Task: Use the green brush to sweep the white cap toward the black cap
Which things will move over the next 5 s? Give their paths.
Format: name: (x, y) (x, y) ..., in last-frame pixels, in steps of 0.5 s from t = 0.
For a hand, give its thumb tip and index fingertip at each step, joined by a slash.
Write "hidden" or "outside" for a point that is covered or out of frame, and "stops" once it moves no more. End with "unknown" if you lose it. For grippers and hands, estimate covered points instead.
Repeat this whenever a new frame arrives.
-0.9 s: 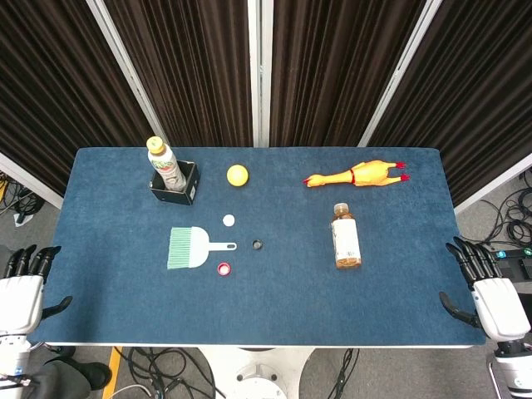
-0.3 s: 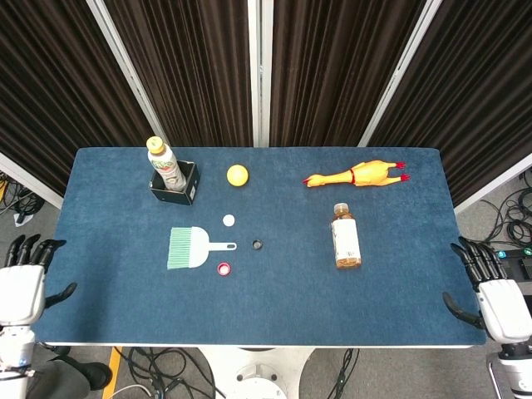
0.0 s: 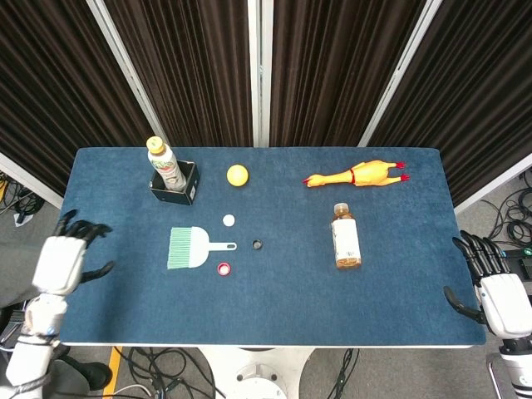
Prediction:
green brush: (196, 248) (196, 248) (196, 248) (196, 248) (196, 248) (196, 248) (196, 248) (198, 240) (202, 218) (218, 213) (239, 229)
left robot hand: (113, 263)/(111, 229) (180, 248)/(188, 218) (208, 257)/(219, 229) (214, 253)/(225, 231) (218, 251)/(228, 232) (219, 250)/(228, 234) (219, 250)/(227, 234) (216, 240)/(224, 223) (216, 219)/(225, 200) (231, 215)/(241, 197) (252, 235)/(264, 217)
right robot hand: (446, 288)/(453, 239) (451, 285)/(457, 236) (448, 284)/(454, 235) (450, 284)/(456, 235) (454, 283)/(461, 234) (461, 282)/(469, 233) (465, 282)/(474, 233) (465, 283)/(475, 233) (466, 284)/(476, 235) (469, 286)/(480, 236) (472, 288)/(483, 237)

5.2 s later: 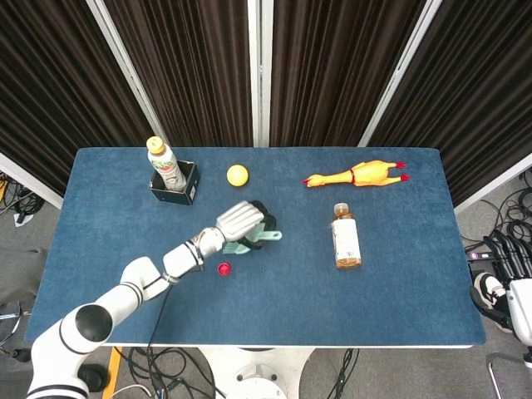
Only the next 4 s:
green brush: (246, 238) (244, 240) (208, 242) (200, 259) (222, 267) (246, 258) (255, 245) (251, 230) (188, 239)
black cap: (258, 244) (268, 253) (270, 254) (270, 254) (270, 254) (270, 254) hidden (270, 254) (270, 254)
red cap: (224, 269) (224, 269) (224, 269) (224, 269) hidden hidden hidden (254, 259) (254, 259)
left robot hand: (260, 246)/(273, 228) (259, 247)/(269, 230) (221, 242)/(225, 225) (210, 259)/(211, 239) (235, 268)/(236, 248) (260, 262)/(262, 243) (271, 250)/(275, 232) (265, 237)/(271, 219) (209, 242)/(219, 225)
right robot hand: (472, 288)/(483, 237) (469, 286)/(480, 236) (461, 283)/(470, 233) (456, 282)/(463, 232) (458, 282)/(466, 233) (464, 284)/(473, 234) (468, 283)/(478, 233) (471, 281)/(481, 231) (459, 282)/(466, 233)

